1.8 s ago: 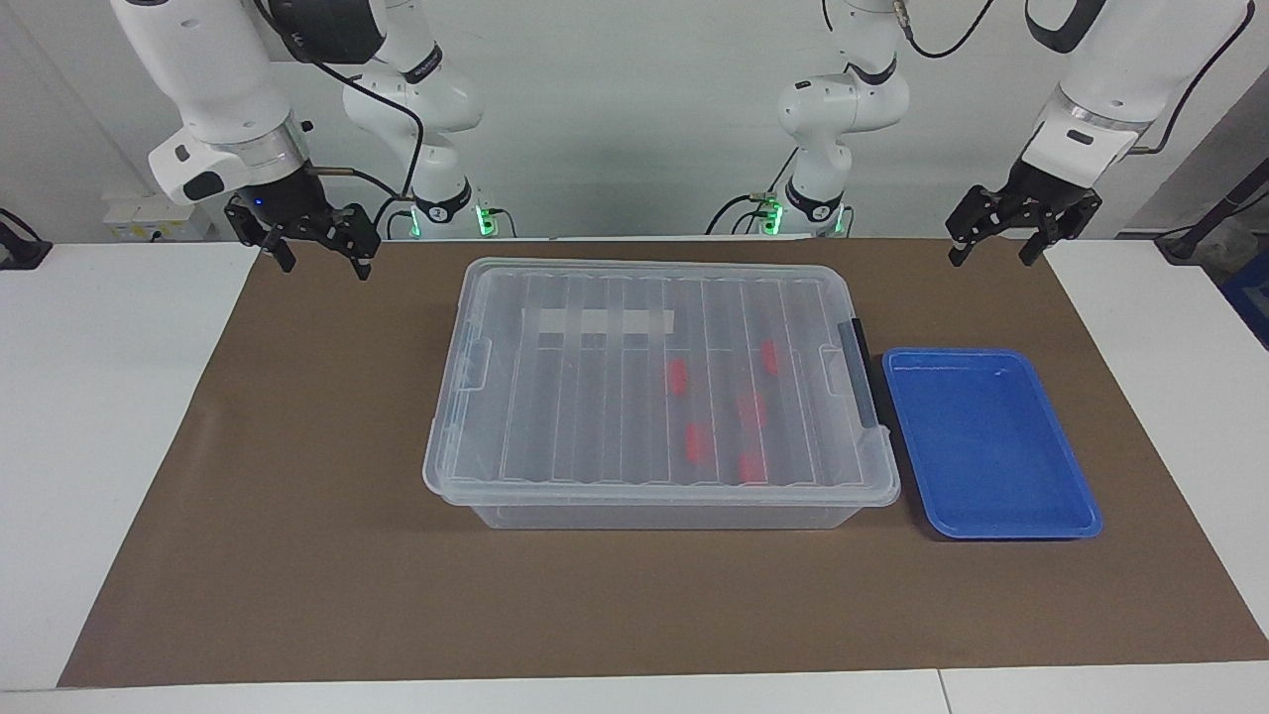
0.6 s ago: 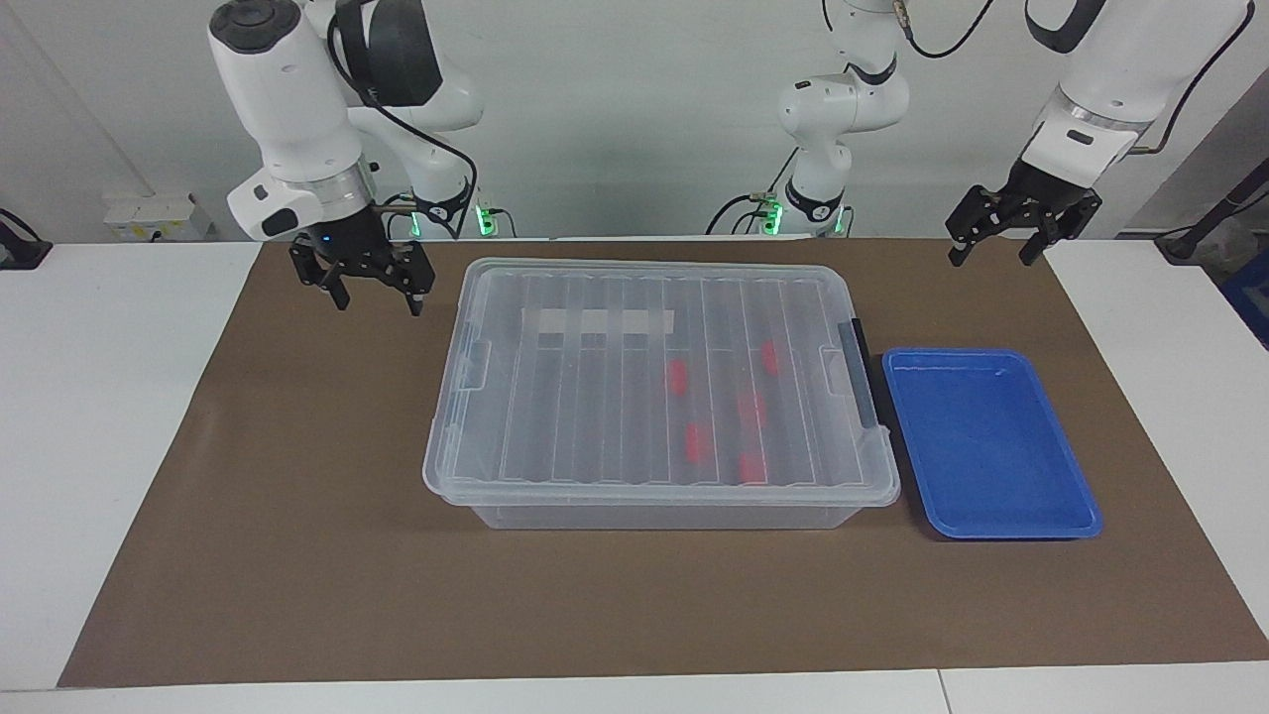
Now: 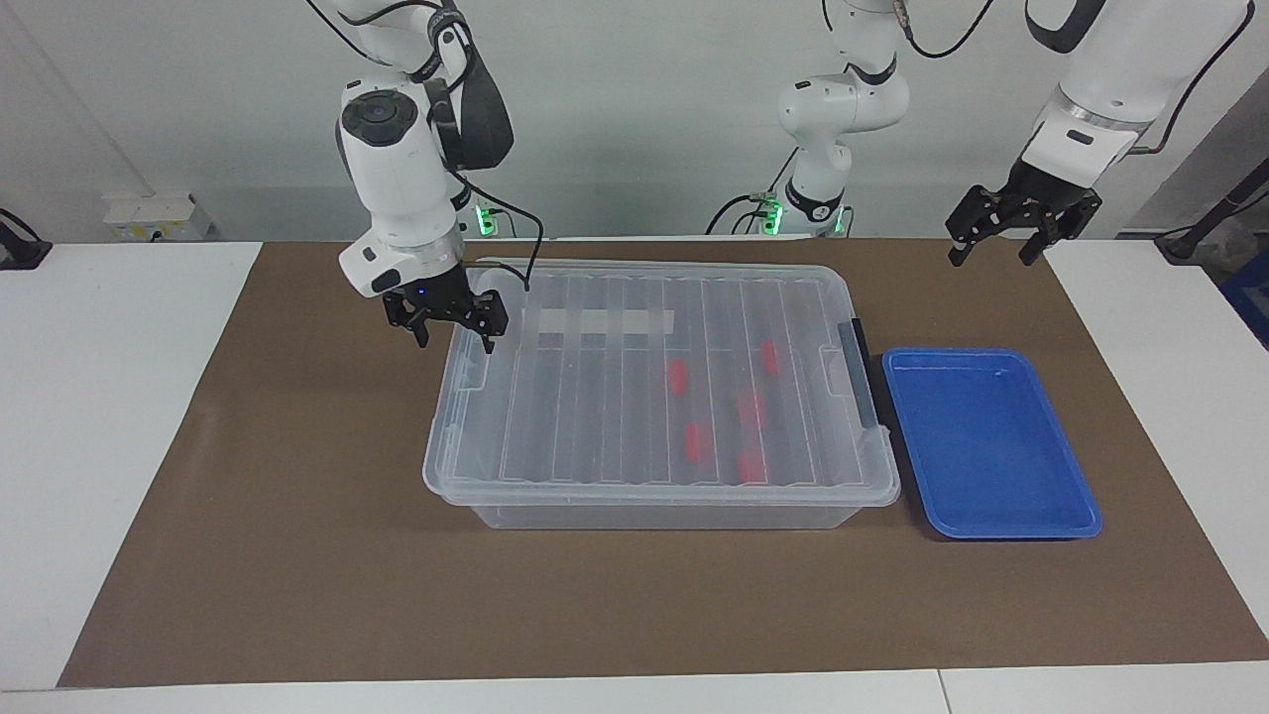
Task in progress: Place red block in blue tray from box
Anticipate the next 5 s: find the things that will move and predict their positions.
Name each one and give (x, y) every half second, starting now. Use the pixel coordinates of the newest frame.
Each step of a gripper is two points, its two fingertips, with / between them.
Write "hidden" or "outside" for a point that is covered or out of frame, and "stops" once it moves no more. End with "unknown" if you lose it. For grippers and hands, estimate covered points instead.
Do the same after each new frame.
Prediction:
clear plastic lid: (658, 377) (640, 377) (621, 377) (565, 377) (535, 375) (515, 374) (494, 373) stops
robot's left gripper: (960, 260)/(1025, 259) (960, 260)/(1025, 259) (960, 260)/(1025, 259) (960, 260)/(1025, 259) (951, 260)/(1018, 260) (859, 267)/(925, 264) (779, 341)/(839, 332) (769, 377)/(823, 366) (751, 402)/(802, 389) (733, 417)/(782, 404) (744, 417)/(767, 412)
robot's right gripper: (427, 343)/(488, 349) (401, 341)/(459, 347) (354, 350)/(413, 352) (316, 355)/(377, 353) (286, 355)/(348, 351) (262, 353)/(324, 349) (241, 351)/(304, 345) (231, 337)/(298, 331) (290, 300)/(360, 303) (288, 283)/(360, 292) (282, 271)/(352, 281)

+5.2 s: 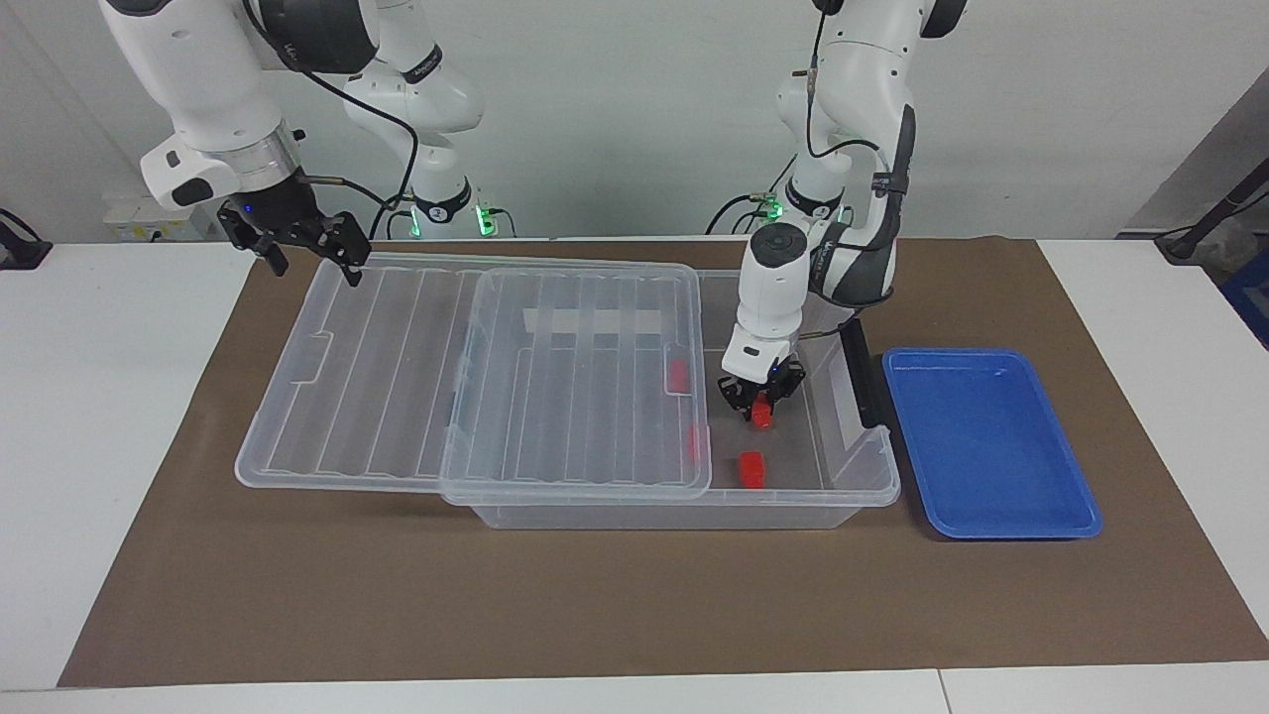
red block: (761, 411) (778, 402) (815, 370) (943, 332) (1025, 348) (1024, 377) (1001, 407) (983, 422) (977, 425) stops
robot's left gripper: (747, 417)/(765, 413) (763, 409)/(782, 402) (813, 359)/(834, 353) (939, 306)/(964, 303) (1033, 336)/(1058, 335) (998, 390)/(1021, 390) (973, 421)/(994, 421) (967, 423)/(987, 423) stops

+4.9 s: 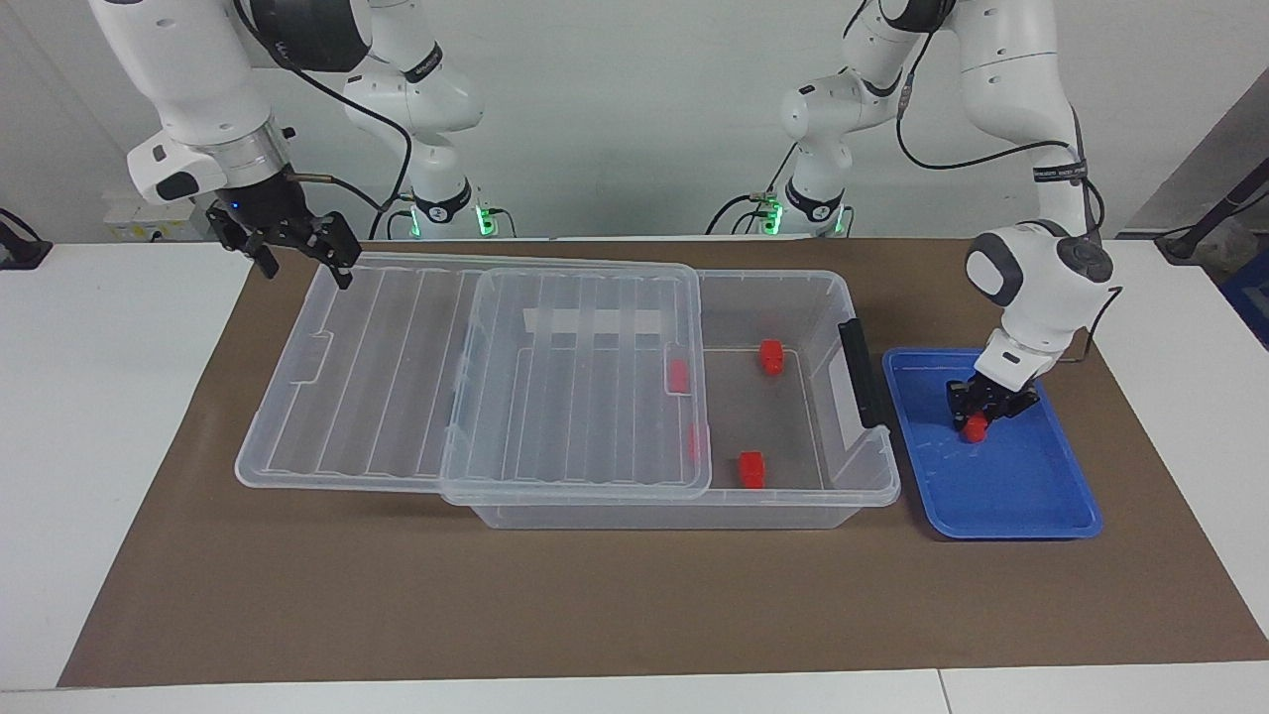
robot's left gripper: (960, 427)/(980, 428) (957, 426)/(986, 427) (970, 416)/(1001, 418) (998, 356)/(1047, 358) (1019, 301)/(1087, 303) (1014, 240)/(1086, 244) (961, 245)/(1030, 245) stops
robot's right gripper: (274, 273)/(343, 283) (274, 273)/(343, 283) (274, 273)/(343, 283) (274, 273)/(343, 283) (274, 273)/(343, 283) (273, 272)/(342, 283) (242, 295)/(277, 304) (198, 328)/(198, 328) (195, 342)/(195, 342) (252, 356)/(253, 356) (305, 365)/(305, 366)

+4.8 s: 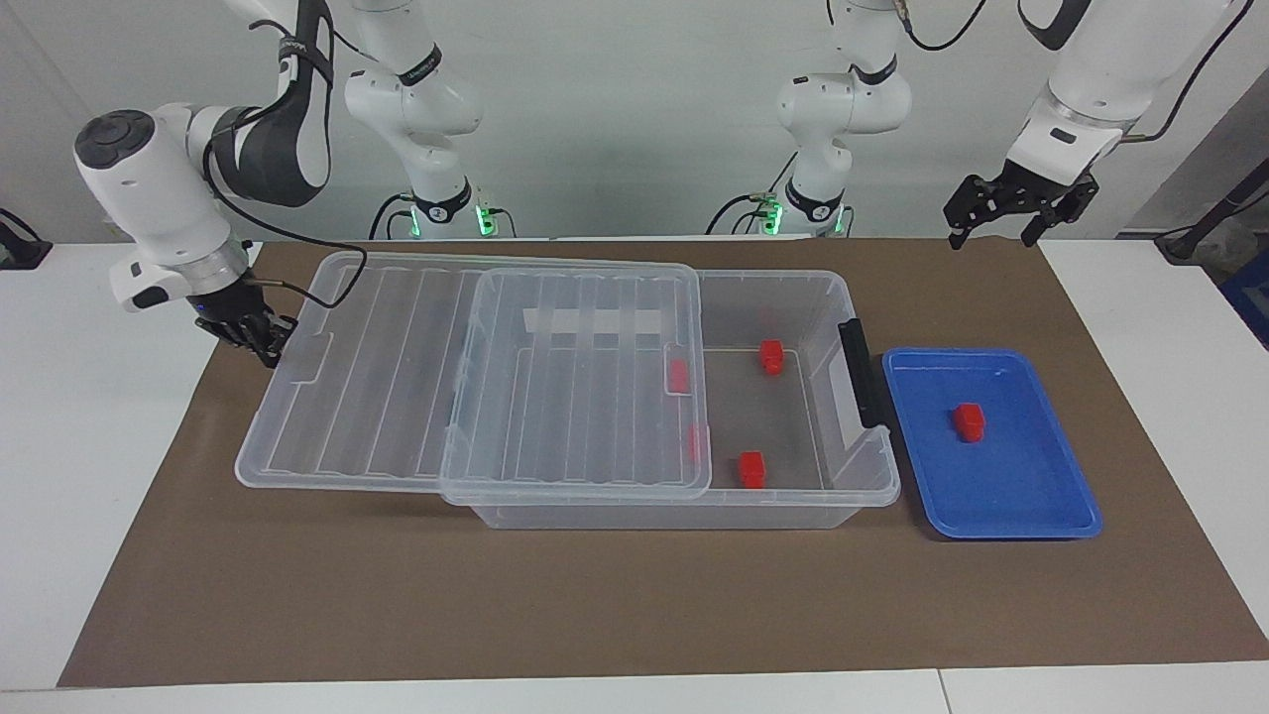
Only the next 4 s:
clear plastic lid: (486, 373) (553, 375) (620, 377) (668, 383) stops
robot's right gripper: (285, 363)/(285, 364) (367, 366)/(368, 366) (437, 360)/(438, 360) (457, 357)/(458, 357) (423, 361)/(437, 359) (329, 328)/(391, 329) (278, 290)/(348, 298) (240, 268)/(308, 278) (259, 266)/(330, 277)

